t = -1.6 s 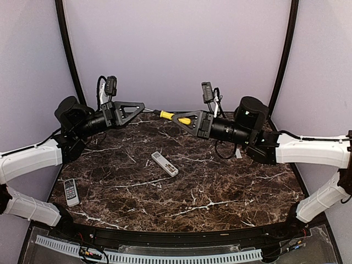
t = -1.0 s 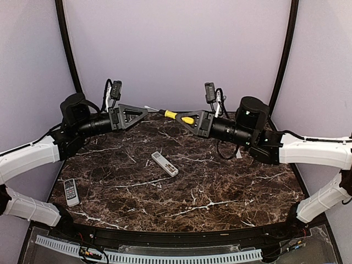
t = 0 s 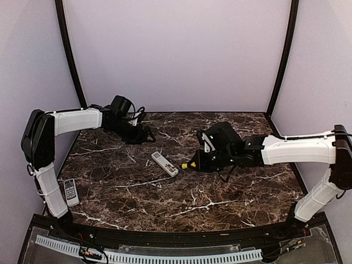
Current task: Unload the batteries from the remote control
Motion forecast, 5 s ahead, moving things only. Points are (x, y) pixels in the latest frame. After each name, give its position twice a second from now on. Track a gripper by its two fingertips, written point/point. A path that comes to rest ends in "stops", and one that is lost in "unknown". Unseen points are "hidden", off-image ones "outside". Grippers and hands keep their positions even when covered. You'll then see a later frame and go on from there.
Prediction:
yellow-handled screwdriver: (186, 166) (187, 167) (189, 167) (192, 165) (195, 165) (198, 165) (199, 167) (201, 166) (205, 165) stops
white remote with open battery compartment: (165, 164) (165, 164) (166, 165) (171, 170) (175, 175) (175, 175) (175, 175) (175, 176) (175, 176) (175, 177) (177, 179)
small battery: (170, 169) (170, 169) (171, 170) (177, 174) (184, 178) (184, 178) (184, 177) (184, 173) stops
small battery: (172, 167) (172, 167) (173, 168) (179, 172) (185, 176) (185, 176) (185, 175) stops
robot's left gripper: (142, 143)/(155, 141) (150, 149)/(163, 148) (156, 152)/(167, 151) (159, 163)/(171, 163) (158, 166)/(170, 165) (166, 159)/(177, 160) (167, 165)/(178, 165) (166, 175)/(177, 177) (165, 177)/(176, 184) (166, 179)/(172, 185) (168, 181)/(172, 187)
robot's right gripper: (189, 165)/(192, 166) (188, 167)/(191, 167) (191, 167)/(194, 167) (195, 164)/(198, 165) (198, 164)/(201, 165) (201, 166)/(204, 166) (202, 166)/(205, 167) (203, 166)/(206, 166) (209, 163)/(212, 164) (210, 163)/(213, 163) (206, 165)/(208, 165)

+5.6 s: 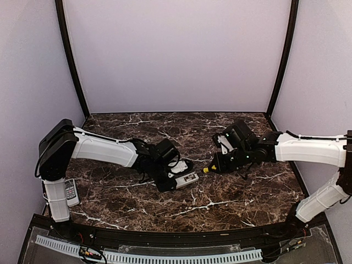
yellow-handled screwdriver: (207, 170) (207, 171) (207, 172) (207, 173) (208, 174) (209, 175) stops
robot's right gripper: (210, 169)/(213, 168) (210, 170)/(213, 169) (209, 171)/(212, 171) (210, 173)/(213, 172) (211, 174)/(214, 174) (211, 174)/(214, 174) (212, 175)/(214, 175) (210, 170)/(212, 170) (216, 174)/(218, 175) stops

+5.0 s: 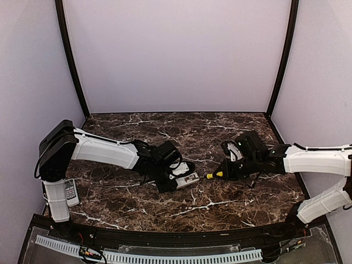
yellow-handled screwdriver: (211, 176) (210, 175) (210, 175) (209, 174) (206, 169) (204, 171) (200, 178) (199, 178) (201, 177) (204, 175) (208, 169)
small battery: (190, 179) (190, 179) (190, 179) (190, 178) (190, 178) (190, 178) (190, 178) (191, 178) (196, 179) (212, 181) (221, 180)
robot's right gripper: (214, 175)/(217, 175) (213, 175)/(215, 175) (212, 175)/(214, 175) (212, 174)/(214, 175) (208, 170)/(209, 171) (206, 171)/(208, 171) (202, 178)/(205, 178) (200, 178)/(203, 178) (205, 176)/(208, 175) (207, 172)/(210, 171) (211, 169)/(214, 168)

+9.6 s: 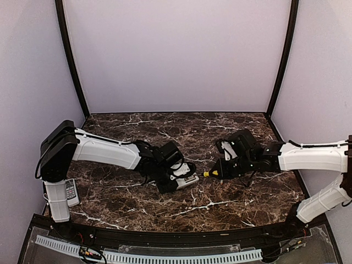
yellow-handled screwdriver: (207, 174) (206, 171) (206, 171) (208, 174) (209, 175) (209, 177) (205, 178) (204, 177) (207, 173) (210, 169) (214, 167)
small battery: (189, 177) (189, 177) (189, 177) (189, 177) (189, 177) (189, 177) (189, 177) (189, 177) (192, 166) (196, 150) (197, 143)
robot's right gripper: (210, 174)/(212, 174) (210, 171)/(212, 171) (208, 171)/(210, 171) (211, 173)/(213, 174) (212, 175)/(214, 176) (212, 177)/(214, 177) (207, 176)/(210, 177) (205, 177)/(208, 177) (211, 171)/(214, 171) (213, 170)/(216, 170) (217, 168)/(220, 168)

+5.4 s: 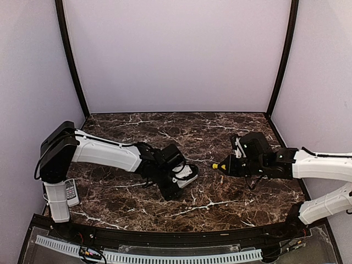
yellow-handled screwdriver: (216, 166) (218, 161) (212, 162) (206, 168) (201, 175) stops
gray remote with buttons: (71, 193) (71, 193) (71, 193) (71, 193) (71, 193) (71, 193) (71, 193) (71, 193) (73, 192) (76, 190) (84, 186)
robot's left gripper: (172, 183)/(179, 197) (166, 152)/(178, 160) (149, 142)/(163, 143) (141, 144)/(155, 144) (125, 146)/(141, 143) (75, 170)/(92, 158) (58, 182)/(72, 167) (61, 188)/(75, 175) (66, 191)/(76, 181) (68, 189)/(77, 182) (79, 180)/(89, 174)
robot's right gripper: (219, 166)/(222, 167) (220, 161)/(223, 162) (214, 162)/(216, 163) (210, 163)/(217, 166) (214, 152)/(225, 155) (217, 137)/(230, 138) (225, 129)/(238, 130) (228, 131)/(241, 133) (230, 132)/(243, 133) stops

